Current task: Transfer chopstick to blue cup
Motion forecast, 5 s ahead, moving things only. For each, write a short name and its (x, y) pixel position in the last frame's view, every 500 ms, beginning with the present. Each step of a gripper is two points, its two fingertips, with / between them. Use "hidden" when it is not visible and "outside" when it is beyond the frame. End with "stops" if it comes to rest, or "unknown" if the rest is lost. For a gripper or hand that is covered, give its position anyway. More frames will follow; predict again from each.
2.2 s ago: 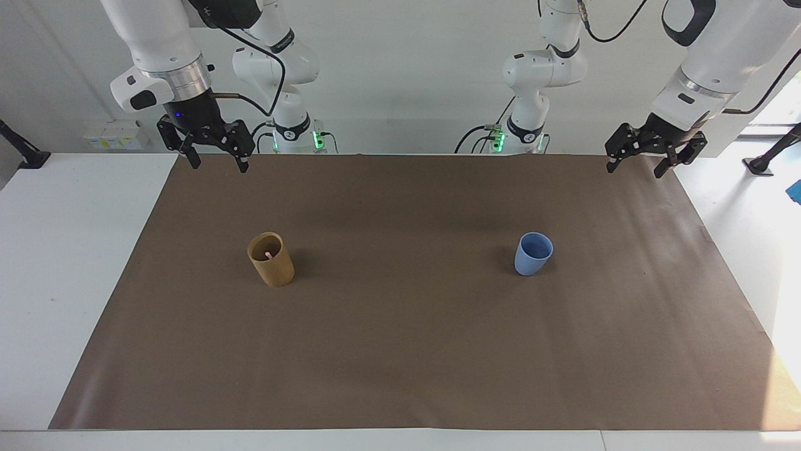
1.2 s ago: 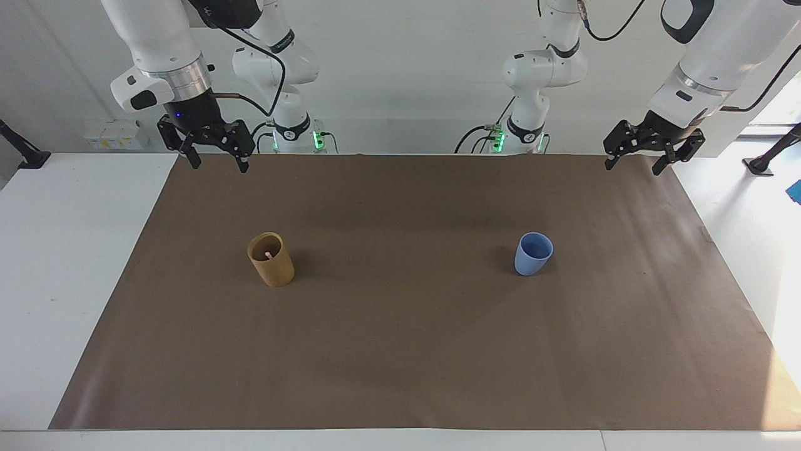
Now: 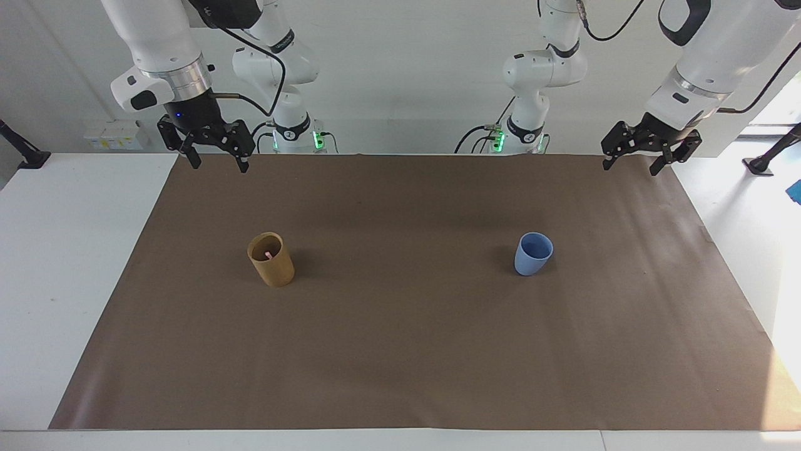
blue cup: (533, 253) (533, 253) (533, 253) (533, 253) (535, 254) (520, 244) (453, 243) (425, 255) (419, 263) stops
pink chopstick: (275, 266) (275, 266) (275, 266) (275, 266) (275, 266) (275, 266) (275, 266) (275, 266) (275, 266) (274, 265) (262, 241)
robot's left gripper: (603, 174)/(646, 178) (566, 211)/(604, 210) (541, 238)/(574, 233) (536, 254)/(564, 249) (547, 254)/(549, 253) (524, 239)/(526, 239) (448, 245)/(450, 245) (430, 253)/(431, 252) (433, 262)/(435, 262) (429, 266)/(444, 265) (463, 254)/(502, 250)
robot's right gripper: (199, 165)/(243, 169) (199, 166)/(244, 169) (199, 166)/(244, 169) (199, 166)/(244, 170) (199, 166)/(243, 170) (197, 170)/(241, 174) (212, 200)/(257, 202) (239, 247)/(281, 243) (260, 257)/(276, 254) (265, 255)/(268, 255) (250, 230)/(254, 230)

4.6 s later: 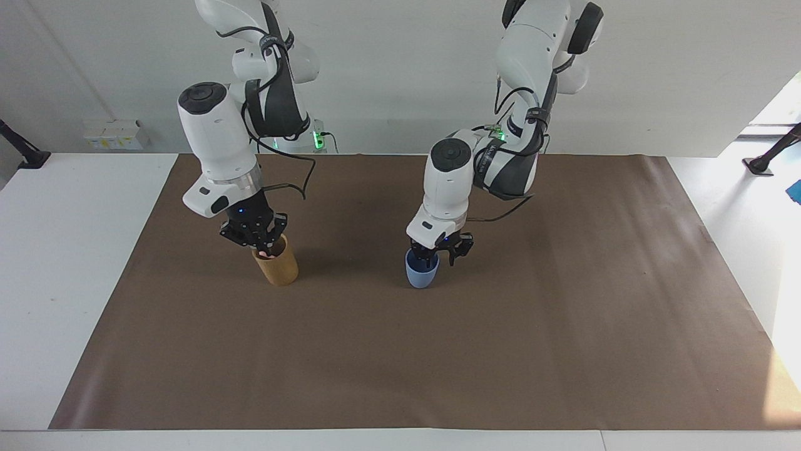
pink chopstick: (273, 264) (261, 233) (331, 220) (410, 220) (420, 239) (423, 261) (420, 274) stops
robot's left gripper: (431, 267)/(455, 265) (489, 245)/(529, 242) (571, 210)/(615, 214) (596, 179)/(642, 185) (610, 159)/(657, 164) (604, 156)/(649, 162) stops
robot's right gripper: (263, 253)/(266, 252) (247, 219)/(251, 219) (299, 202)/(303, 202) (405, 203)/(409, 202) (422, 226)/(426, 225) (418, 245)/(429, 242) (377, 248)/(418, 239) (284, 234)/(327, 236) (208, 199)/(252, 205) (199, 160)/(243, 168) (206, 157)/(250, 163)

